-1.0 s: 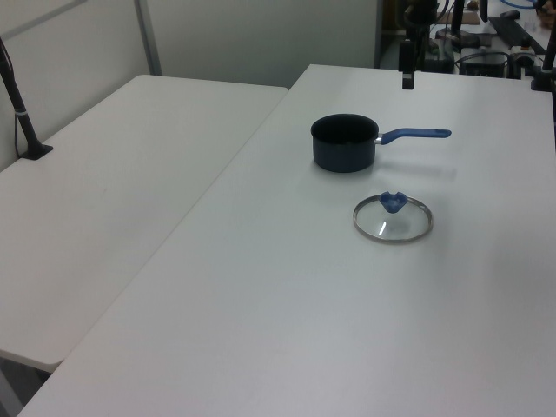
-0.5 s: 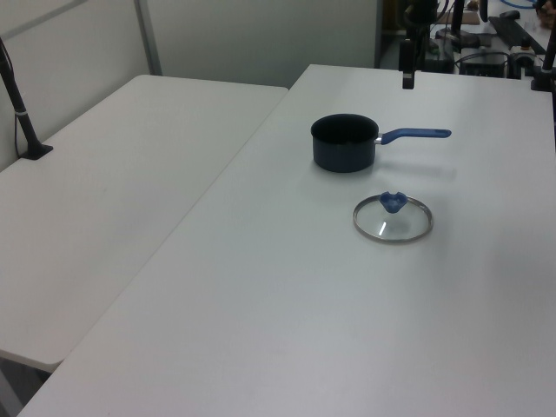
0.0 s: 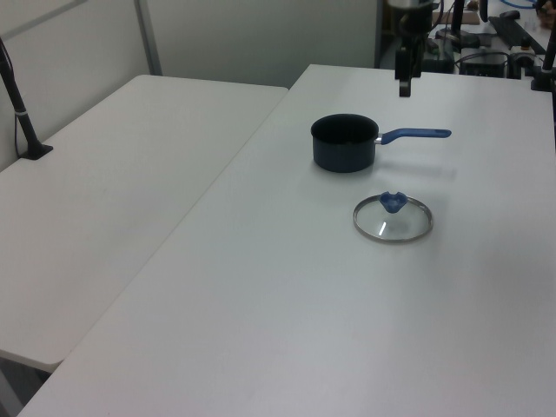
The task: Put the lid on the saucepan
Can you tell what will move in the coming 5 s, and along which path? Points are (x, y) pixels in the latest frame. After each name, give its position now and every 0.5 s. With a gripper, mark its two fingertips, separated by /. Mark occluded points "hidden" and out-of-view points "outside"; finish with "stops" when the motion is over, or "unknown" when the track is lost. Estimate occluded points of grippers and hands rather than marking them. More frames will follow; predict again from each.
glass lid with blue knob: (393, 216) (393, 216) (393, 216) (393, 216) (394, 217) (392, 213) (388, 179) (387, 148) (378, 126) (367, 122) (348, 116)
gripper: (415, 78)/(405, 96) (401, 134)/(400, 154) (396, 173)/(398, 193) (393, 191)/(397, 213) (393, 200)/(396, 216) (391, 198)/(394, 214) (386, 160)/(389, 175) (390, 132)/(391, 146) (385, 108)/(381, 120) (374, 106)/(368, 117) (354, 100)/(347, 111)

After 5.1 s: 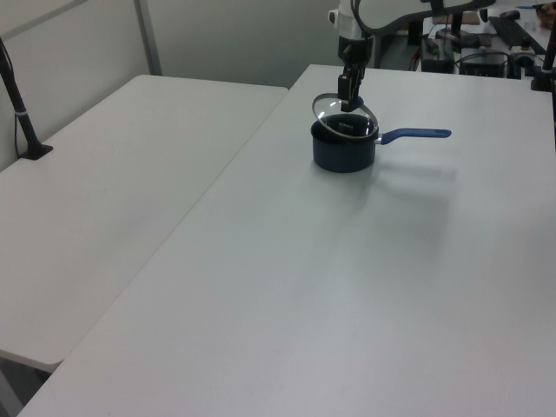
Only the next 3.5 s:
glass lid with blue knob: (346, 115) (345, 121) (348, 127) stops
gripper: (354, 101)/(346, 111) (351, 106)/(344, 117) (351, 113)/(344, 123) (350, 116)/(343, 127) (346, 115)/(336, 132) (350, 87)/(339, 105) (384, 65)/(377, 82) (430, 57)/(428, 75)

